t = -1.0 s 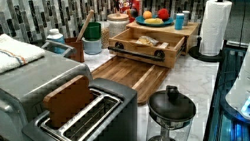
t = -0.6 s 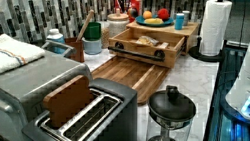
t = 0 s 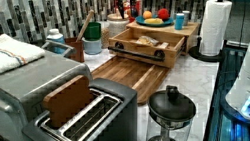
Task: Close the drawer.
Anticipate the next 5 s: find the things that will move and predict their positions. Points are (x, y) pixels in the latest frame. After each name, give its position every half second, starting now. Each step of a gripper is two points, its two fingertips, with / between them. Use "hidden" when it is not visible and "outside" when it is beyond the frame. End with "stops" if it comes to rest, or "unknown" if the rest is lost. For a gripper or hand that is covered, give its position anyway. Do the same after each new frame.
wooden drawer with black handle: (147, 46) (147, 46) (147, 46) (147, 46) (147, 46) (148, 46) (149, 45) (150, 44) (155, 40) (160, 37) (161, 36)
black robot gripper: (123, 19)/(132, 17) (113, 25)/(128, 22) (118, 39)/(127, 36) (124, 48)/(130, 46) (129, 57)/(132, 55) (134, 64)/(135, 62) (136, 63)/(137, 61) (139, 61)/(140, 59) (143, 55)/(144, 53) (147, 48)/(148, 46) (148, 46)/(149, 44)

